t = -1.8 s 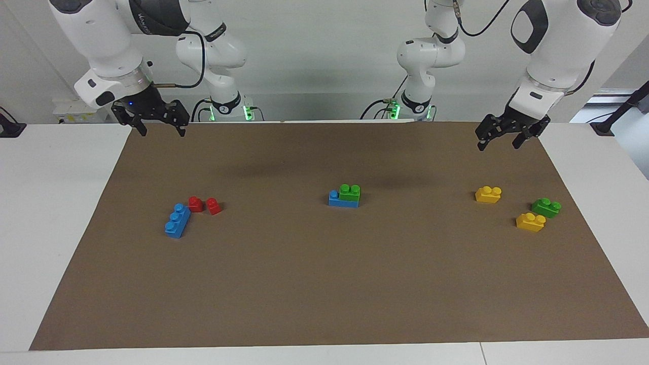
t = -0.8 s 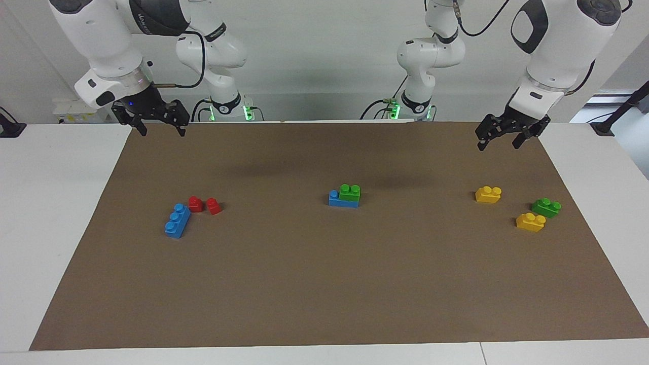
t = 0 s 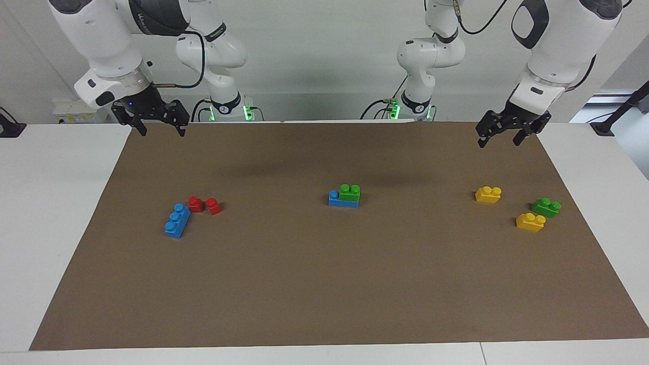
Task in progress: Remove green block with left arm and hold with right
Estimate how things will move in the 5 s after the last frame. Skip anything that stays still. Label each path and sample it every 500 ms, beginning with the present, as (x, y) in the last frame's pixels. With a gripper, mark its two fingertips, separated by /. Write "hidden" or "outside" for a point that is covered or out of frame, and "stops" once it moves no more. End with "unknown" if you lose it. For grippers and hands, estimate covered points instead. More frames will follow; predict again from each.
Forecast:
robot's left gripper: (483, 144)/(516, 142) (482, 144)/(514, 142) (481, 146)/(509, 139) (461, 150)/(483, 136) (433, 152)/(442, 131) (408, 156)/(409, 134) (383, 166)/(382, 144) (370, 180)/(369, 157) (364, 192)/(361, 169) (365, 202)/(361, 179) (365, 206)/(359, 183)
robot's right gripper: (146, 133)/(182, 134) (146, 133)/(182, 134) (146, 133)/(182, 134) (146, 133)/(182, 134) (146, 134)/(182, 135) (158, 137)/(186, 148) (207, 140)/(217, 161) (246, 154)/(247, 179) (271, 164)/(269, 190) (305, 172)/(301, 197) (321, 175)/(318, 198)

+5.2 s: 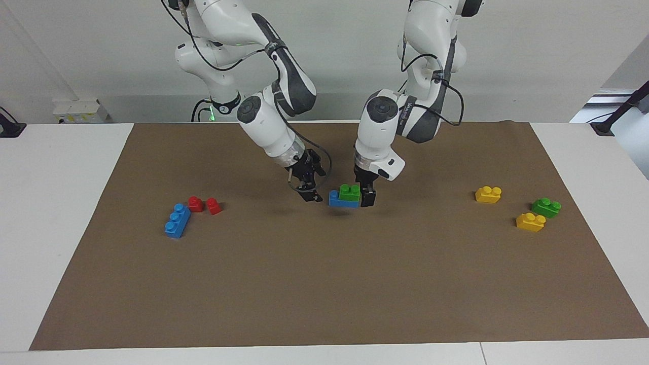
green block: (350, 193) (350, 193) (350, 193) (350, 193) (350, 193) (350, 194) (349, 194) (349, 195) (354, 190) (365, 184) (401, 190)
long blue block: (344, 200) (344, 200) (344, 200) (344, 200) (344, 200) (345, 201) (345, 202) (345, 203) (345, 203) (337, 205) (300, 208)
robot's left gripper: (365, 206)/(359, 184) (360, 206)/(354, 183) (359, 208)/(353, 185) (359, 208)/(353, 186) (360, 208)/(354, 186) (360, 208)/(353, 186) (358, 207)/(354, 190) (356, 203)/(354, 194) (359, 199)/(356, 191) (374, 189)/(371, 181) (408, 197)/(406, 188)
robot's right gripper: (324, 177)/(321, 200) (327, 182)/(324, 205) (334, 183)/(332, 206) (337, 187)/(334, 209) (336, 191)/(334, 209) (337, 197)/(335, 205) (337, 197)/(336, 205) (336, 199)/(335, 207) (336, 200)/(335, 208) (330, 203)/(329, 211) (292, 207)/(292, 216)

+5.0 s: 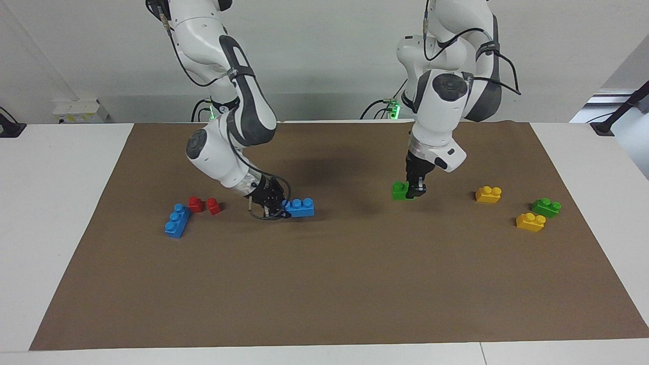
green block: (403, 191) (441, 196) (462, 201) (475, 208) (481, 221) (483, 226) (486, 229) stops
long blue block: (298, 208) (255, 213) (238, 221) (226, 227) (217, 231) (214, 232) stops
robot's left gripper: (409, 197)/(408, 188) (448, 204)/(448, 195) (474, 207)/(475, 198) (485, 221)/(486, 213) (486, 230)/(488, 223) (490, 235)/(493, 228) (494, 237)/(496, 230) (494, 241)/(501, 222) (504, 232)/(512, 213) (500, 214)/(517, 197) (493, 183)/(520, 172)
robot's right gripper: (290, 207)/(290, 216) (249, 213)/(249, 222) (227, 222)/(227, 231) (214, 227)/(213, 236) (210, 232)/(209, 241) (207, 233)/(206, 242) (207, 233)/(206, 242) (205, 225)/(202, 246) (190, 211)/(189, 236) (163, 181)/(176, 199) (148, 151)/(178, 157)

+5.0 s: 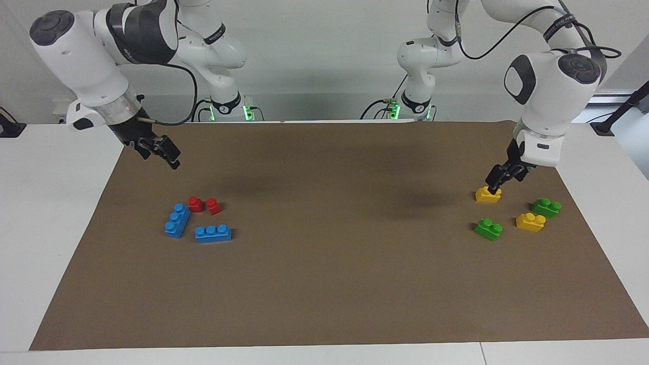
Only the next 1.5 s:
robot's left gripper: (494, 186)/(519, 175) (490, 154)/(521, 146) (481, 138)/(513, 133) (485, 135)/(518, 132)
robot's right gripper: (148, 153)/(178, 161) (139, 142)/(174, 145) stops

